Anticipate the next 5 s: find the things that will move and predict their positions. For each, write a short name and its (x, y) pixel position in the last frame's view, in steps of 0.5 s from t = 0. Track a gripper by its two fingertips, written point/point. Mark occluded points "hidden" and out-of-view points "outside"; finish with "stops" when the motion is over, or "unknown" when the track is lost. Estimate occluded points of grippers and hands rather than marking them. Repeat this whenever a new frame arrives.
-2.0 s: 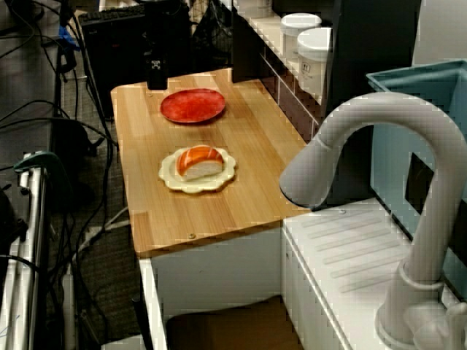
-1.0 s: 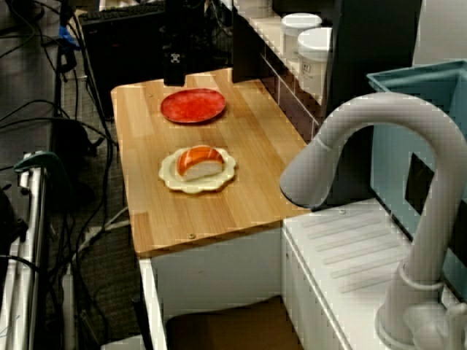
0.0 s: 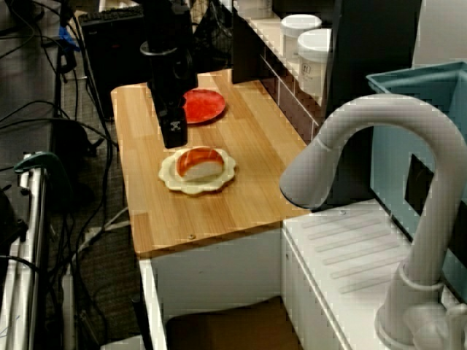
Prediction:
salmon sushi piece: (200, 163) (199, 162) (197, 160) (195, 157) (188, 135) (186, 99) (188, 56) (179, 77) (175, 97) (173, 106) (173, 106)
black robot gripper: (176, 147)/(167, 125) (183, 162)/(175, 139) (192, 165)/(182, 144) (200, 168)/(190, 149) (196, 147)/(186, 129) (193, 109)/(183, 94) (195, 63)/(185, 52) (186, 86)/(175, 71) (182, 107)/(168, 90) (182, 105)/(169, 88) (186, 89)/(174, 72)

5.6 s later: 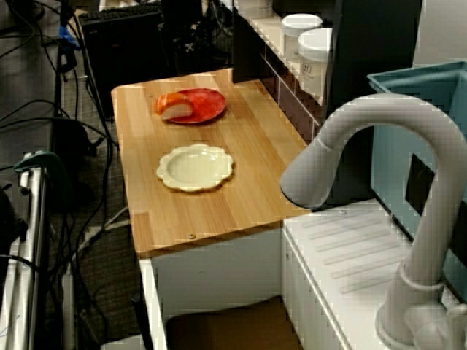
salmon sushi piece: (174, 106) (174, 106) (174, 106) (174, 106) (174, 106) (171, 103) (175, 96) (185, 92) (182, 113) (184, 133) (189, 149)
black robot gripper: (190, 69)/(180, 54) (181, 80)/(172, 65) (173, 91)/(164, 75) (171, 101)/(163, 85) (175, 111)/(165, 93) (173, 111)/(165, 94) (176, 103)/(169, 88) (185, 100)/(178, 85) (181, 122)/(174, 106) (182, 144)/(176, 126) (188, 160)/(182, 142)

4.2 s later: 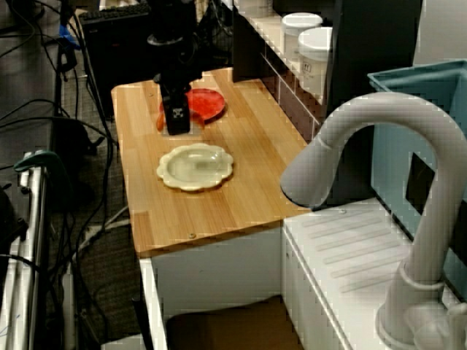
salmon sushi piece: (180, 123) (186, 139) (189, 149) (190, 150) (190, 150) (192, 153) (194, 152) (193, 149) (191, 117) (221, 109) (231, 118)
black robot gripper: (179, 133)/(173, 117) (185, 150)/(179, 133) (186, 159)/(180, 140) (179, 156)/(172, 135) (172, 155)/(166, 134) (178, 164)/(171, 142) (186, 168)/(178, 147) (186, 167)/(180, 147) (185, 136)/(178, 118) (216, 127)/(207, 111) (229, 130)/(216, 114)

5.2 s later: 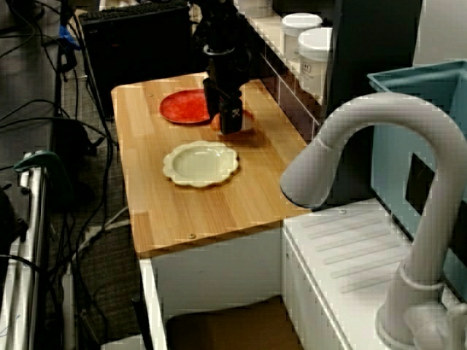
red plate: (192, 106) (192, 106) (192, 106) (192, 106) (192, 106) (192, 106) (192, 106) (191, 106) (186, 106) (188, 118) (188, 118)
cream scalloped plate: (201, 164) (201, 164) (201, 164) (201, 164) (201, 164) (201, 164) (201, 164) (201, 165) (204, 172) (206, 176) (206, 176)
black robot gripper: (232, 133)/(218, 116) (221, 124)/(207, 109) (208, 93)/(194, 80) (177, 75)/(167, 63) (153, 93)/(146, 79) (169, 125)/(162, 108) (183, 140)/(176, 121) (187, 141)/(180, 123) (186, 152)/(180, 132) (185, 156)/(179, 135) (189, 159)/(181, 138)

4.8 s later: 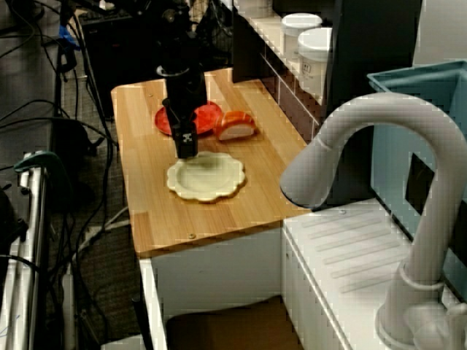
cream scalloped plate: (206, 176) (206, 176) (206, 176) (206, 176) (206, 179) (208, 186) (209, 198) (207, 206) (205, 202) (204, 195) (204, 193)
black robot gripper: (188, 157)/(180, 136) (191, 162)/(183, 141) (195, 164)/(187, 142) (198, 167)/(190, 146) (200, 177)/(193, 155) (201, 187)/(194, 165) (200, 199)/(194, 177) (199, 204)/(193, 182) (198, 187)/(191, 165) (201, 171)/(192, 150) (201, 146)/(192, 126)

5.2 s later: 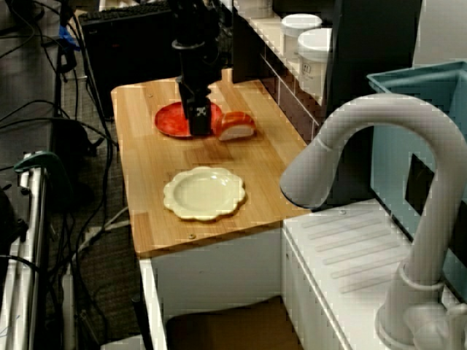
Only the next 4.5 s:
salmon sushi piece: (234, 125) (234, 125) (234, 125) (234, 125) (234, 125) (232, 126) (222, 116) (204, 89) (192, 61) (201, 69)
red plate: (188, 118) (188, 118) (188, 118) (188, 118) (188, 118) (193, 111) (200, 108) (206, 108) stops
black robot gripper: (201, 135)/(192, 116) (218, 116)/(209, 100) (231, 118)/(219, 102) (235, 126)/(222, 109) (237, 136)/(223, 116) (233, 138)/(220, 118) (222, 126)/(211, 108) (205, 98)/(195, 83) (193, 70)/(185, 57) (204, 79)/(195, 66)

